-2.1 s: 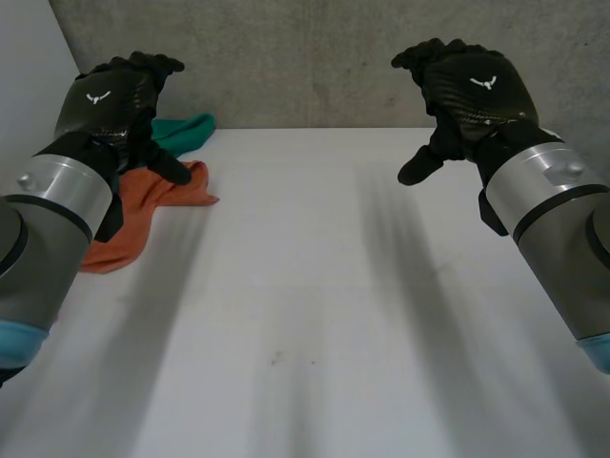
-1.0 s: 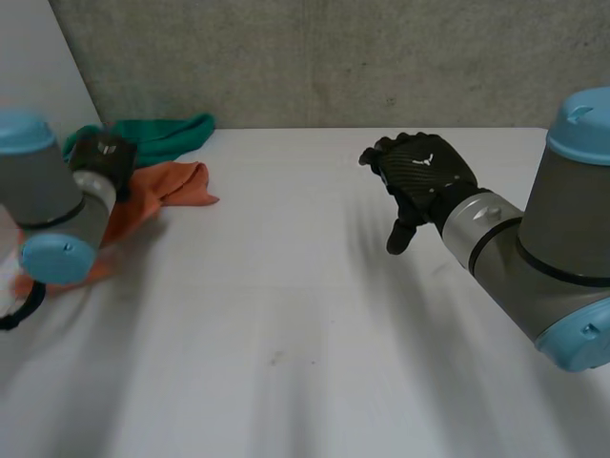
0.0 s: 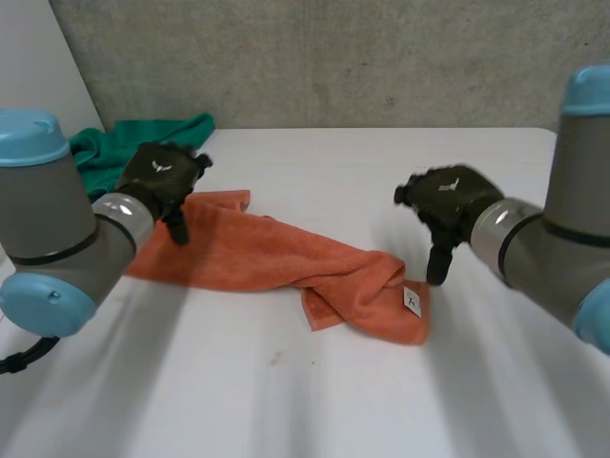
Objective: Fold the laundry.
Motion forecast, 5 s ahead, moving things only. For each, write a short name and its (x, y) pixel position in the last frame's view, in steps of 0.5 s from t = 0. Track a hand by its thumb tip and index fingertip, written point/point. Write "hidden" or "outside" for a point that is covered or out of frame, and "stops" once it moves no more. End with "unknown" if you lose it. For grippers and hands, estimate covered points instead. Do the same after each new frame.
orange towel: (264, 258) (262, 257) (262, 254) (277, 226) (298, 224) (310, 274) (308, 272) (305, 268) (303, 265) (306, 264) (316, 256)
left robot hand: (181, 239)/(208, 161) (176, 261)/(200, 199) (173, 274)/(194, 227) (152, 198)/(167, 165) (150, 163)/(160, 119) (203, 274)/(212, 200) (211, 303)/(210, 228) (210, 310)/(208, 234) (218, 304)/(212, 238) (225, 291)/(216, 247) (200, 266)/(199, 234)
right robot hand: (435, 280)/(398, 197) (408, 297)/(380, 237) (390, 302)/(368, 259) (427, 214)/(406, 174) (457, 156)/(441, 108) (437, 272)/(411, 195) (432, 331)/(403, 265) (422, 316)/(403, 276) (456, 278)/(431, 234) (502, 248)/(476, 201) (533, 210)/(508, 168)

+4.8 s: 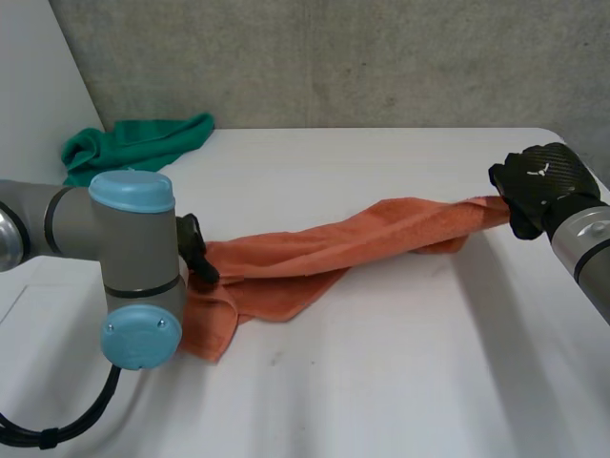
orange towel: (311, 261) (324, 248) (306, 129) (298, 107) (310, 197) (317, 232) (322, 231) (336, 251) (351, 264) (342, 202) (348, 248)
left robot hand: (213, 279)/(203, 250) (181, 247)/(194, 211) outside outside (190, 314)/(210, 248) (164, 310)/(184, 251) (122, 302)/(141, 256) (122, 277)/(143, 237) (144, 243)/(168, 205) (145, 221)/(163, 182) (117, 321)/(153, 276)
right robot hand: (520, 233)/(498, 187) (553, 177)/(522, 139) outside outside (539, 235)/(523, 200) (547, 242)/(530, 208) (561, 255)/(542, 221) (572, 261)/(547, 227) (574, 255)/(544, 219) (549, 214)/(530, 181) (575, 278)/(555, 247)

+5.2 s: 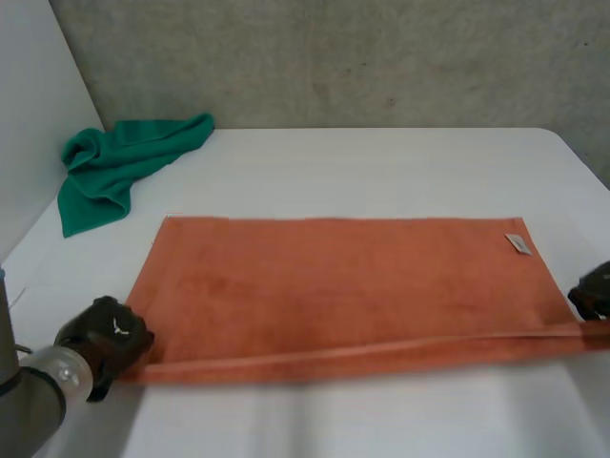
orange towel: (355, 296) (354, 273) (353, 263) (353, 263) (372, 266) (424, 278) (348, 274) (348, 276) (336, 277) (324, 280) (320, 280)
left robot hand: (99, 394)/(149, 343) (165, 251)/(188, 216) (191, 225)/(206, 179) (175, 263)/(193, 185) (177, 271)/(193, 192) (174, 272)/(191, 191) (181, 271)/(201, 189) (213, 274)/(238, 190) (213, 264)/(236, 177) (250, 232)/(268, 140) (272, 302)/(287, 224)
right robot hand: (599, 332)/(575, 301) (571, 257)/(544, 216) (548, 239)/(529, 177) (549, 294)/(526, 237) (547, 286)/(539, 261) outside (307, 308)/(280, 275) (426, 325)/(399, 269) (352, 274)/(322, 230) (381, 281)/(351, 201) (357, 299)/(328, 225)

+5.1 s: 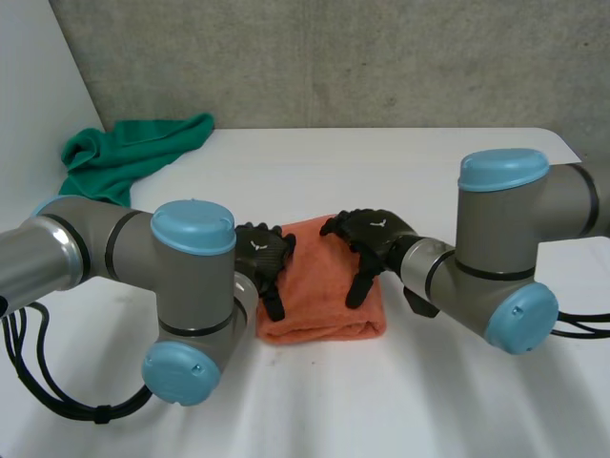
orange towel: (319, 281) (319, 286) (319, 283) (316, 281) (309, 276) (306, 268) (303, 260) (481, 213) (563, 197) (566, 200) (566, 200)
left robot hand: (276, 316)/(291, 240) (259, 302)/(274, 222) (236, 274)/(248, 182) (236, 287)/(249, 194) (243, 284)/(257, 190) (238, 288)/(252, 195) (233, 292)/(247, 199) (222, 301)/(235, 211) (219, 304)/(230, 215) (219, 300)/(231, 209) (169, 263)/(182, 188)
right robot hand: (352, 302)/(324, 230) (376, 306)/(355, 235) (409, 310)/(394, 236) (379, 344)/(366, 273) (354, 330)/(346, 262) (355, 295)/(344, 244) (356, 260)/(341, 226) (536, 214)/(532, 180) outside outside outside

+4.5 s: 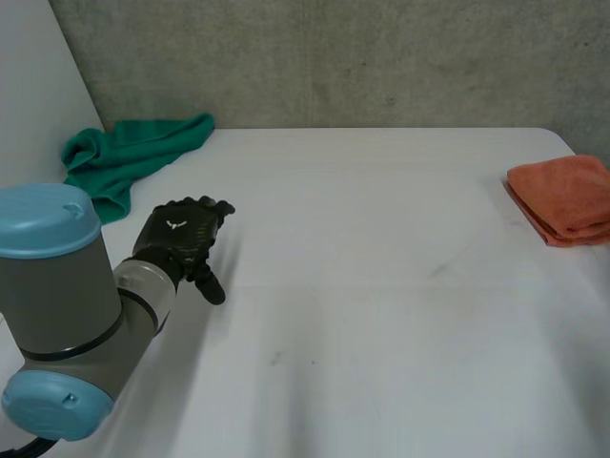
green towel: (125, 164) (125, 164) (125, 164) (125, 164) (125, 164) (130, 170) (178, 217) (291, 324) stops
left robot hand: (219, 300)/(231, 209) (169, 263)/(182, 188) (118, 227)/(134, 167) (90, 203)/(106, 156) (95, 199)/(109, 162) (116, 190)/(130, 156) (204, 220)/(242, 158) (297, 351)/(363, 248) (200, 342)/(235, 257) (195, 366)/(229, 291) (192, 340)/(224, 271)
right robot hand: outside outside outside (379, 307)/(340, 231) (381, 301)/(343, 225) (394, 282)/(358, 205) (424, 248)/(395, 167) (433, 277)/(398, 194) (415, 385)/(366, 305) (409, 429)/(363, 354) (410, 389)/(375, 324)

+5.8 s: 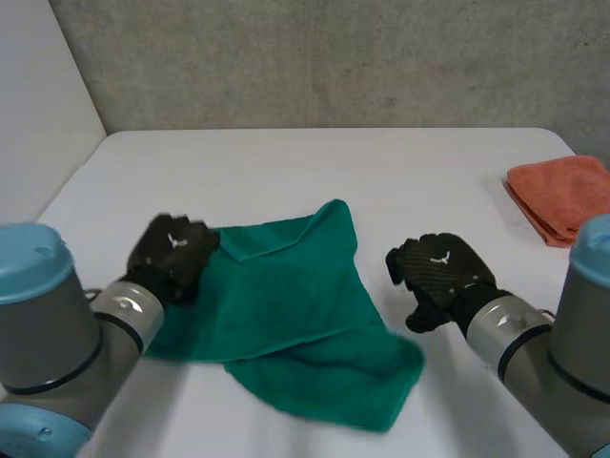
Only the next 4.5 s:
green towel: (289, 316) (294, 324) (295, 323) (300, 322) (301, 322) (310, 215) (329, 239) (305, 100) (303, 200) (307, 258)
left robot hand: (187, 299)/(215, 239) (194, 376)/(229, 289) (215, 353)/(242, 300) (202, 290)/(229, 243) (208, 285)/(234, 239) (167, 153)/(181, 119) (210, 170)/(223, 138) (151, 98)/(167, 62) (168, 257)/(190, 207) (177, 333)/(202, 266)
right robot hand: (413, 324)/(395, 278) (416, 355)/(396, 305) (421, 378)/(401, 328) (403, 408)/(382, 326) (370, 412)/(354, 349) (481, 148)/(455, 105) (424, 162)/(398, 124) (440, 103)/(415, 57) (426, 264)/(393, 215) (413, 323)/(379, 273)

